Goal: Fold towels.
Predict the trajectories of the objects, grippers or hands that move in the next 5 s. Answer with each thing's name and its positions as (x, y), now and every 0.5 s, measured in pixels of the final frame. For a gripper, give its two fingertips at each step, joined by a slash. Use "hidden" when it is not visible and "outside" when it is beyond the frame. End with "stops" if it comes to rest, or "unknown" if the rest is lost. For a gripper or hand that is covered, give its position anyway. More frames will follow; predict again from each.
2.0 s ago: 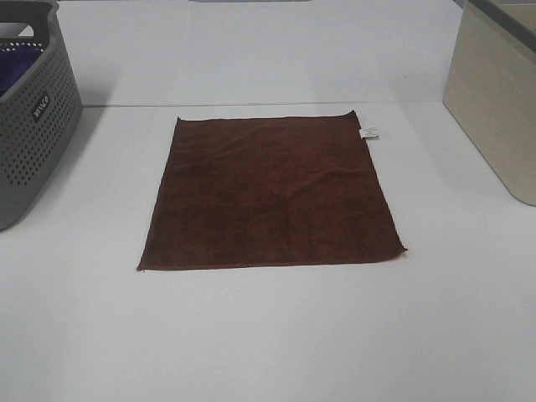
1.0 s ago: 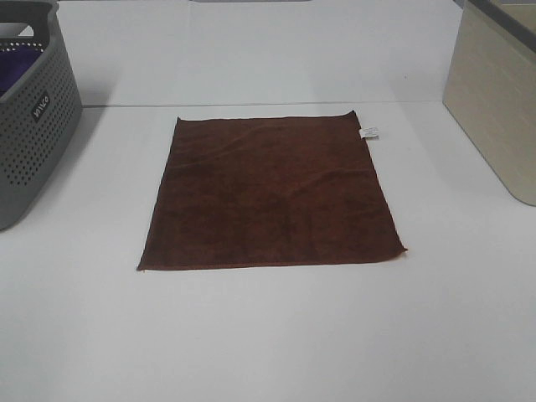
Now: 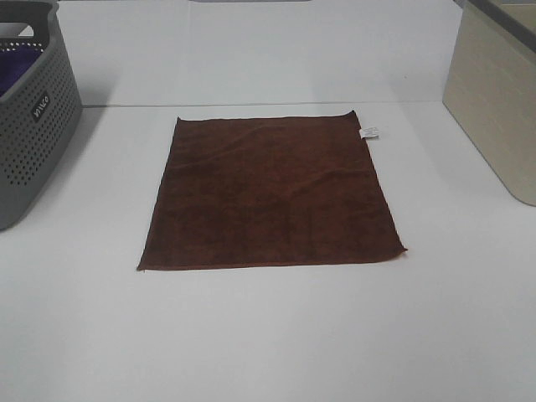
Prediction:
left gripper: outside outside outside outside outside outside outside outside (91, 219)/(43, 249) (124, 213)/(81, 243) (157, 207)/(119, 238)
right gripper: outside outside outside outside outside outside outside outside (457, 219)/(509, 234) (437, 207)/(479, 225) (416, 195)/(449, 216)

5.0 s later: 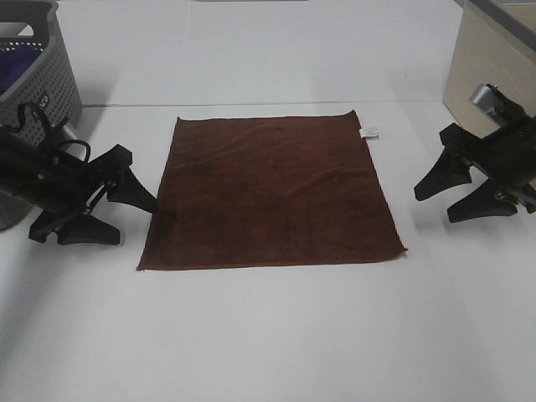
brown towel: (270, 194) (270, 194) (271, 194) (267, 203) (259, 240) (255, 236) (256, 201) (254, 193) stops
left gripper: (157, 207)/(119, 238) (195, 207)/(159, 235) (184, 224)/(181, 228) (173, 248)/(170, 253) (143, 296)/(139, 301) (139, 263)/(135, 268) (152, 184)/(148, 189) (163, 167)/(158, 172) (177, 171)/(149, 183) (179, 168)/(128, 188) (162, 169)/(115, 189)
right gripper: (416, 195)/(449, 216) (370, 212)/(399, 233) (363, 227)/(368, 232) (371, 232)/(374, 237) (384, 277)/(389, 282) (380, 252)/(385, 257) (365, 175)/(369, 179) (350, 155)/(360, 163) (348, 148)/(378, 166) (355, 143)/(398, 164) (365, 152)/(410, 171)

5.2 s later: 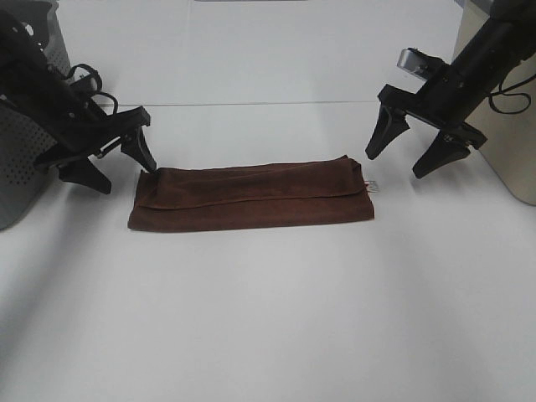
brown towel: (253, 197) (253, 197) (241, 194) (237, 190) (252, 181) (260, 180) (267, 180) (267, 180) (268, 181) (271, 183) (272, 183)
left gripper: (155, 169)/(110, 189) (186, 170)/(144, 192) (166, 174)/(146, 185) (173, 167)/(170, 171) (242, 139)/(239, 143) (292, 121)/(275, 137) (335, 106)/(300, 140) (277, 102)/(245, 132) (245, 103)/(214, 132) (243, 109)/(210, 136) (241, 113)/(208, 138)
right gripper: (368, 156)/(415, 174) (368, 154)/(415, 172) (368, 153)/(415, 171) (368, 152)/(415, 170) (368, 152)/(415, 170) (366, 150)/(411, 169) (362, 147)/(407, 167) (310, 120)/(340, 153) (282, 118)/(302, 154) (292, 132)/(315, 164) (318, 121)/(349, 146)

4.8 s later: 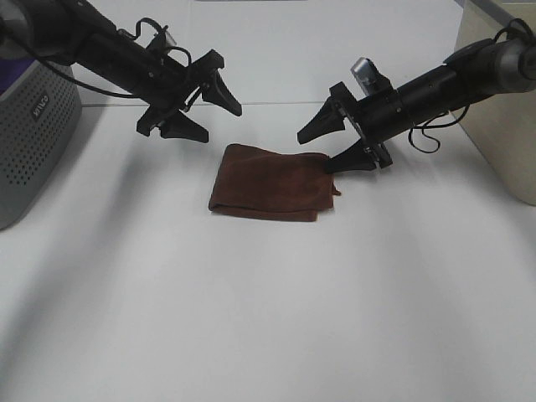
right gripper: (299, 139)/(325, 168) (347, 93)/(386, 114) (394, 47)/(447, 60) (429, 71)/(498, 73) (487, 148)/(534, 147) outside outside outside outside outside outside

